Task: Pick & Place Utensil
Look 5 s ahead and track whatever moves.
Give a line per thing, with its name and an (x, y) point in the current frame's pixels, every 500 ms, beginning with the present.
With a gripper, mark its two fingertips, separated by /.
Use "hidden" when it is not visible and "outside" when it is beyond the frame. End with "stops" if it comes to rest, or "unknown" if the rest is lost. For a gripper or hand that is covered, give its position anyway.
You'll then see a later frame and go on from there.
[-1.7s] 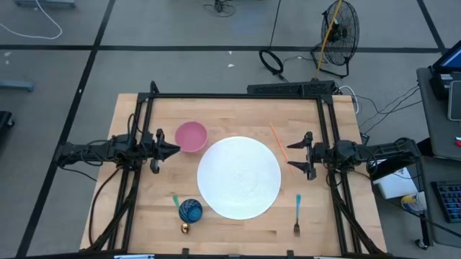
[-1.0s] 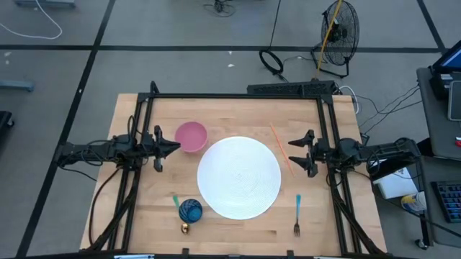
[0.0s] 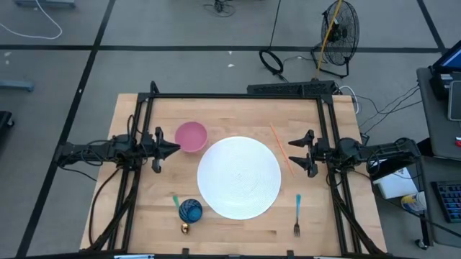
robot's left gripper: (180, 146)/(180, 148) (180, 143)/(180, 145) (180, 147)/(180, 150) (174, 143)/(173, 150) (179, 133)/(179, 139) (189, 136)/(190, 141) (188, 140)/(189, 146) (176, 122)/(180, 125) stops
robot's right gripper: (288, 158)/(288, 144) (288, 153)/(288, 149) (288, 151)/(288, 149) (293, 147)/(293, 143) (296, 142)/(296, 138) (283, 147)/(283, 143) (279, 149)/(280, 146) (277, 151)/(278, 147) stops

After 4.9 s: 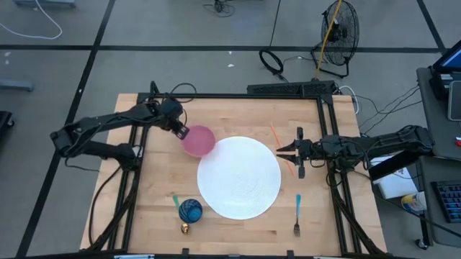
pink bowl: (198, 141) (198, 142) (198, 142) (197, 142) (196, 143) (198, 140) (211, 146) (218, 157) (224, 168) (226, 173) (225, 175)
robot's left gripper: (178, 124)/(182, 127) (187, 127)/(190, 129) (183, 125)/(190, 132) (182, 132)/(187, 138) (182, 134)/(186, 137) (189, 129)/(190, 129) (207, 130)/(207, 130) (219, 151)/(219, 151) (223, 157)/(223, 157) stops

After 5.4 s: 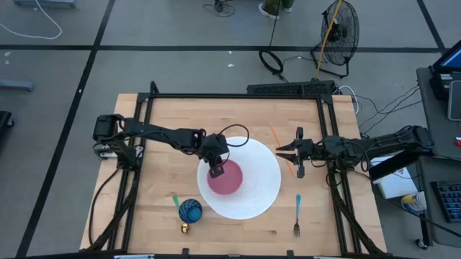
robot's left gripper: (222, 161)/(223, 162) (226, 157)/(226, 161) (215, 130)/(217, 137) (191, 144)/(193, 151) (171, 162)/(175, 167) (174, 194)/(175, 201) (178, 202)/(179, 209) (176, 200)/(177, 207) (176, 199)/(176, 206) (175, 196)/(176, 203) (172, 195)/(174, 201)

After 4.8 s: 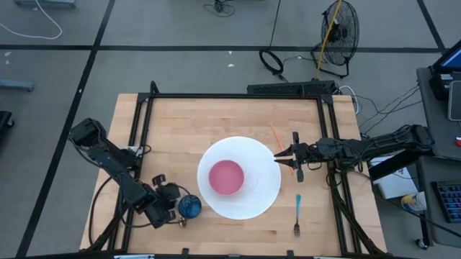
gold spoon with green handle: (177, 209) (176, 208) (176, 206) (173, 196) (169, 187) stops
robot's left gripper: (174, 194)/(176, 200) (173, 191)/(175, 197) (170, 187)/(172, 193) (164, 173)/(167, 179) (169, 170)/(171, 176) (164, 174)/(169, 178) (164, 178)/(169, 181) (170, 185)/(175, 187) (165, 186)/(170, 187) stops

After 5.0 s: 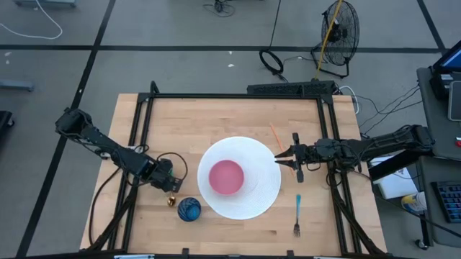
gold spoon with green handle: (171, 188) (166, 187) (167, 187) (168, 185) (169, 183) (170, 181) (171, 179) (171, 177) (171, 176) (172, 172) (173, 165)
robot's left gripper: (162, 186)/(167, 188) (164, 187)/(165, 187) (166, 183)/(169, 185) (168, 182)/(168, 182) (169, 179)/(169, 179) (169, 175)/(169, 175) (165, 178)/(167, 179) (163, 180)/(163, 181) (165, 177)/(165, 177) (167, 170)/(167, 170) (170, 166)/(170, 166)

